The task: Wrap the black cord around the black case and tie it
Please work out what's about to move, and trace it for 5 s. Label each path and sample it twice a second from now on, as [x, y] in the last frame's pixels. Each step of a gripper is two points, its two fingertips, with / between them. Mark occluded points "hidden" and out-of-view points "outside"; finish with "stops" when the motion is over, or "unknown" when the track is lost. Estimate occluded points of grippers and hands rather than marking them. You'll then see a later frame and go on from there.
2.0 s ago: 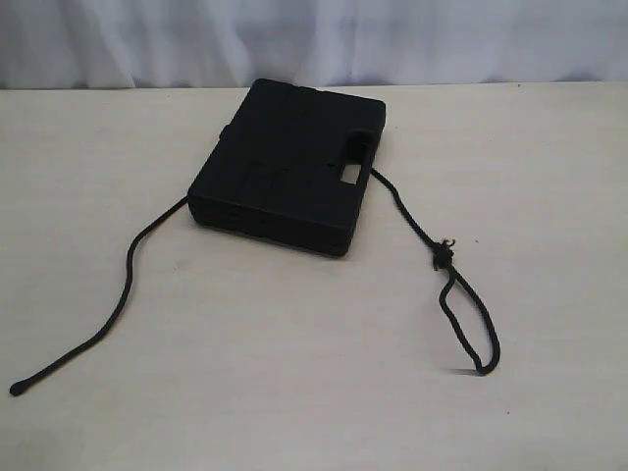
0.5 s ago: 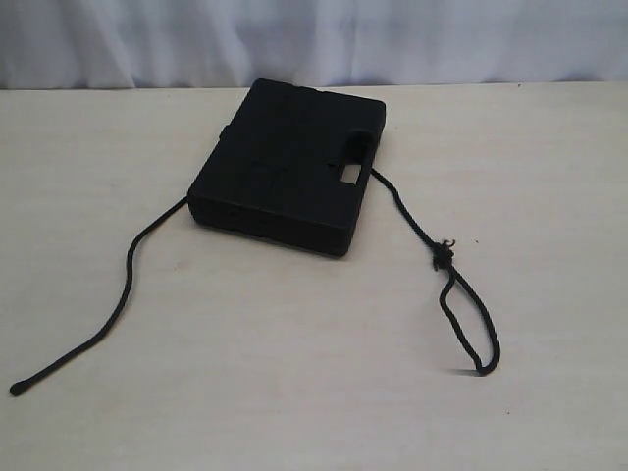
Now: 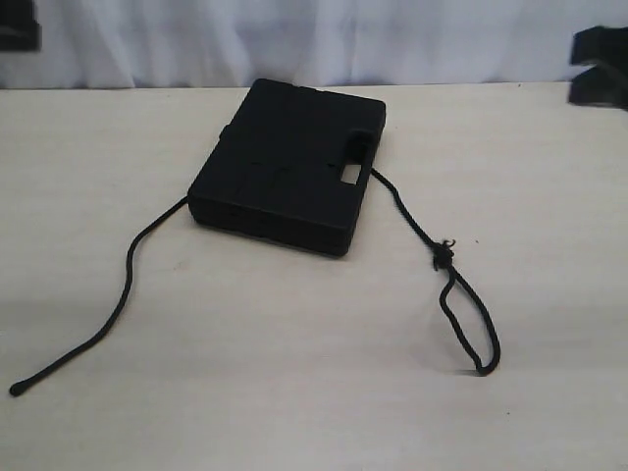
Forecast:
black case: [289, 168] [289, 168] [289, 168] [288, 169] [299, 168] [311, 165] [307, 164] stops
black cord: [285, 272] [285, 272] [285, 272] [282, 275] [280, 281] [292, 283] stops
robot's left gripper: [49, 44]/[49, 44] [208, 190]/[213, 197] [196, 199]/[227, 236] [208, 181]/[240, 217] [227, 156]/[254, 197] [318, 160]/[342, 211] [320, 195]/[339, 244] [303, 201]/[303, 201] [267, 210]/[267, 211] [273, 177]/[302, 249] [299, 159]/[331, 242]
robot's right gripper: [568, 91]/[573, 92] [378, 143]/[399, 140] [337, 180]/[379, 181] [344, 188]/[378, 190] [357, 151]/[372, 152] [354, 115]/[373, 121] [341, 115]/[360, 123] [334, 114]/[353, 122] stops

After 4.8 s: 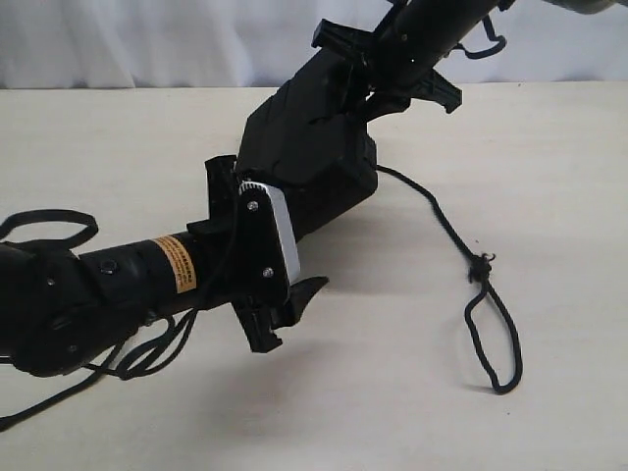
black case: [305, 164] [305, 163] [310, 158] [314, 153] [318, 147] [318, 144] [318, 144] [320, 145] stops
robot's left gripper: [303, 195]/[325, 283] [316, 148]/[347, 226] [302, 137]/[342, 206] [289, 125]/[326, 174] [298, 123]/[338, 170] [274, 154]/[321, 185] [275, 156]/[321, 188] [279, 157]/[324, 190] stops
robot's right gripper: [333, 109]/[352, 118] [331, 109]/[350, 118] [324, 105]/[342, 116] [337, 81]/[380, 114] [477, 35]/[529, 60] [521, 213]/[571, 201] [519, 278]/[577, 274] [506, 287]/[553, 272] [545, 285]/[522, 258] [533, 291]/[508, 267] [517, 297]/[491, 275]

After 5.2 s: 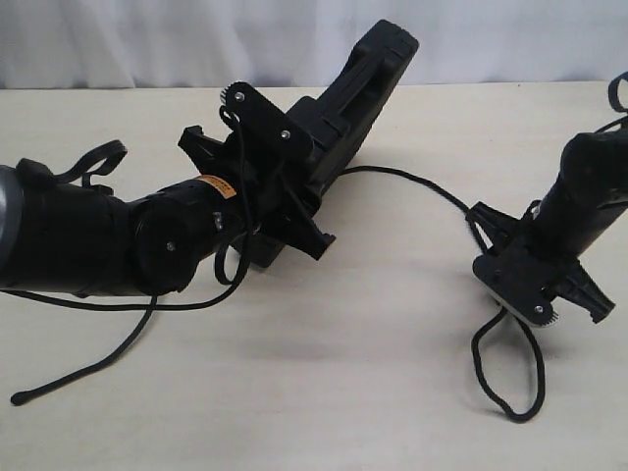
black case: [325, 145] [325, 145] [326, 146] [331, 148] [332, 148] [347, 155] [363, 163] [362, 166] [361, 168] stops
black cord: [303, 284] [270, 273] [260, 245] [285, 230] [272, 224] [272, 218] stops
robot's left gripper: [281, 158]/[325, 192] [281, 158]/[325, 192] [283, 160]/[327, 196] [287, 163]/[329, 200] [287, 163]/[329, 201] [305, 170]/[339, 216] [311, 181]/[341, 236] [286, 89]/[349, 174] [288, 76]/[359, 96] [303, 114]/[371, 94] [359, 107]/[372, 100]
robot's right gripper: [517, 305]/[491, 283] [457, 280]/[454, 269] [439, 232]/[446, 226] [477, 224]/[485, 224] [435, 211]/[443, 214] [405, 189]/[413, 191] [406, 175]/[415, 177] [406, 176]/[415, 177] [404, 180]/[412, 181] stops

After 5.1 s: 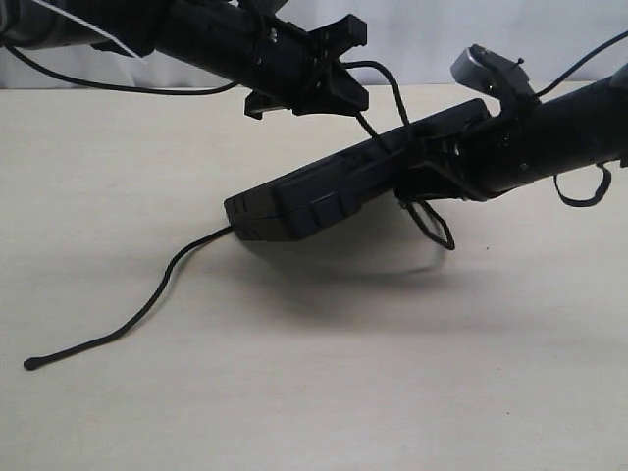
black case: [360, 171] [357, 208] [355, 238] stops
black cord: [276, 215] [268, 214] [261, 214] [261, 213] [259, 212] [259, 212] [259, 212] [281, 185] [309, 152] [332, 154] [341, 160]
robot's left gripper: [365, 103]/[368, 102] [366, 105]/[368, 103] [370, 109]/[372, 109] [370, 109]/[372, 109] [284, 81]/[321, 88] [133, 191]/[161, 215] [112, 277]/[138, 303] [147, 276]/[152, 281] [202, 104]/[204, 104] [246, 60]/[247, 57] [281, 82]/[282, 79]
robot's right gripper: [394, 186]/[412, 189] [439, 228]/[483, 219] [413, 188]/[449, 166] [366, 210]/[402, 199] [364, 198]/[373, 195] [365, 198]/[374, 195] [365, 198]/[374, 195] [365, 198]/[374, 195] [363, 199]/[372, 196] [354, 208]/[362, 203] [356, 215]/[363, 208]

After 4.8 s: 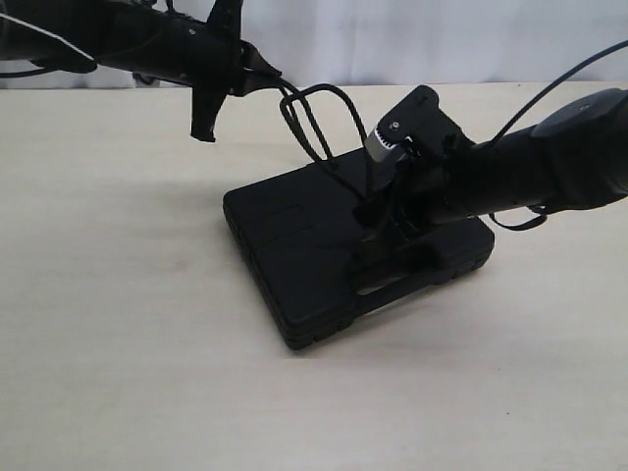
black cord: [339, 159] [342, 162] [348, 161] [349, 168] [349, 173] [348, 173] [347, 174] [343, 176] [338, 179] [333, 184] [335, 184]
robot's left gripper: [276, 78]/[277, 76] [296, 88]/[297, 86] [319, 108]/[319, 106] [331, 118]/[332, 116] [332, 121]/[333, 118] [332, 121]/[333, 118] [333, 122]/[334, 120] [333, 123]/[334, 120] [333, 125]/[334, 122] [306, 159]/[308, 157] [308, 145]/[310, 144]
robot's right gripper: [353, 216]/[360, 209] [359, 213]/[366, 205] [366, 206]/[378, 195] [348, 207]/[398, 177] [387, 232]/[435, 190] [340, 168]/[371, 165] [326, 197]/[330, 198] [340, 169]/[368, 175] [320, 192]/[324, 192] stops

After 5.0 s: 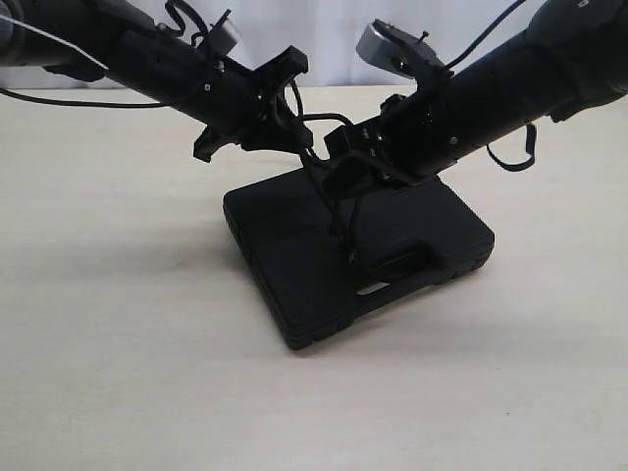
black case: [355, 238] [355, 238] [355, 238] [355, 238] [355, 238] [355, 238] [355, 238] [360, 243] [380, 259] [367, 256] [351, 257]
black cord: [336, 184] [330, 184] [322, 186] [316, 188] [316, 176] [317, 155] [318, 148] [307, 152] [276, 165] [257, 197] [242, 211]
robot's left gripper: [308, 145]/[310, 143] [298, 149]/[324, 135] [227, 57]/[252, 51] [343, 110]/[345, 155] [349, 118]/[352, 134] outside outside outside outside outside outside
robot's right gripper: [321, 192]/[324, 192] [320, 195]/[324, 195] [371, 123]/[374, 123] [364, 73]/[368, 73] [365, 74]/[369, 75] [428, 189]/[479, 196] [414, 265]/[445, 287] [397, 279]/[420, 301] [464, 247]/[480, 257] [450, 223]/[465, 232] [416, 227]/[430, 235]

